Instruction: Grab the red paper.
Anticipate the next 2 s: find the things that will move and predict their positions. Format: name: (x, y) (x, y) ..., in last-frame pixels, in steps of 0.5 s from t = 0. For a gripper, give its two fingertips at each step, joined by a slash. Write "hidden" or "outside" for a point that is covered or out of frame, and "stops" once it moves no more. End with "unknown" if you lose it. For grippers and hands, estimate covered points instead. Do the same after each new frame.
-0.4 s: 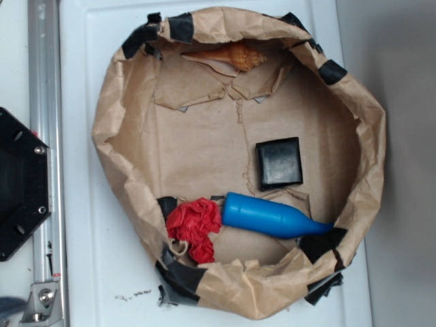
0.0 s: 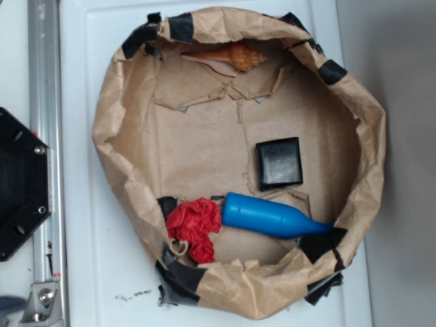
black robot gripper: outside (170, 187)/(235, 160) (185, 167)/(251, 140) (178, 192)/(234, 172) (170, 218)/(218, 205)

